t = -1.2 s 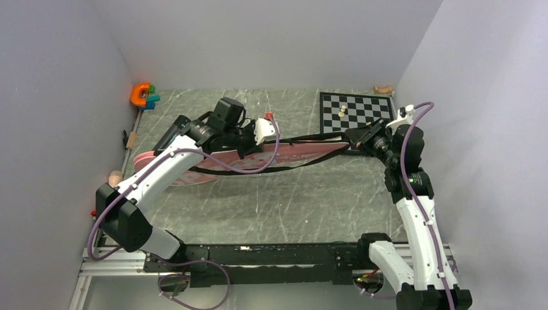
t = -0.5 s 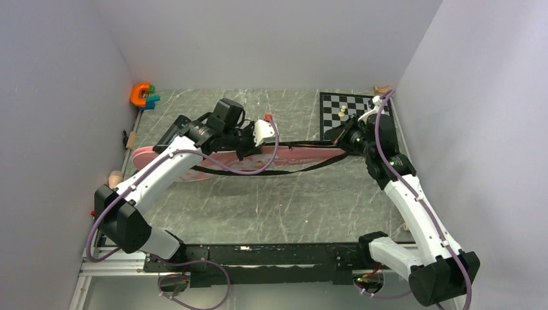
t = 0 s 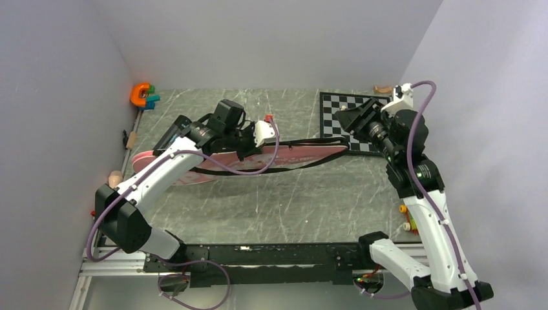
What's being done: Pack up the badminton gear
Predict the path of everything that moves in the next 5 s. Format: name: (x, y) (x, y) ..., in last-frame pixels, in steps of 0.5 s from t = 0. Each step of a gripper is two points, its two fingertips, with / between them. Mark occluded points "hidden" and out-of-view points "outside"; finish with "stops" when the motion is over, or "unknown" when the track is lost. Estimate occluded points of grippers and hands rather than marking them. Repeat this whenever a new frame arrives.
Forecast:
robot's right gripper: (337, 112)/(346, 117) (303, 152)/(314, 158) (294, 141)/(304, 145) (287, 141)/(294, 143) (284, 139)/(289, 139) (283, 139)/(284, 139) (288, 138)/(288, 138) (299, 135)/(299, 135) (329, 126)/(329, 126) (345, 127)/(345, 127) (348, 136)/(349, 137)

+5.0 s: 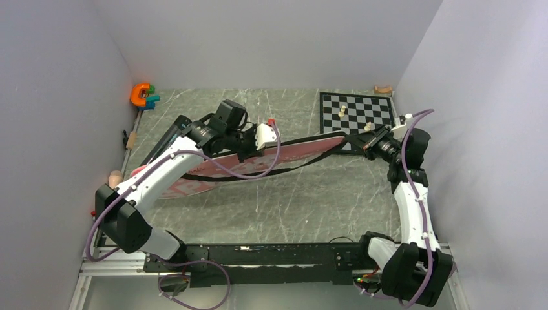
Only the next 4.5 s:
pink racket bag: (228, 166) (241, 184) (263, 182) stops
robot's left gripper: (263, 154)/(263, 154) (277, 183)/(277, 183) (299, 184)/(299, 184) (295, 160)/(295, 180) (230, 119)/(243, 139) (181, 151)/(201, 157) (173, 151)/(196, 156) (175, 157)/(198, 163) (177, 145)/(200, 151) (178, 146)/(200, 153)
robot's right gripper: (348, 136)/(348, 137) (368, 121)/(372, 129) (369, 124)/(374, 131) (354, 130)/(360, 138) (314, 131)/(336, 137) (338, 143)/(363, 147) (359, 147)/(383, 156) (356, 159)/(380, 167) (357, 143)/(381, 150) (356, 147)/(379, 154)

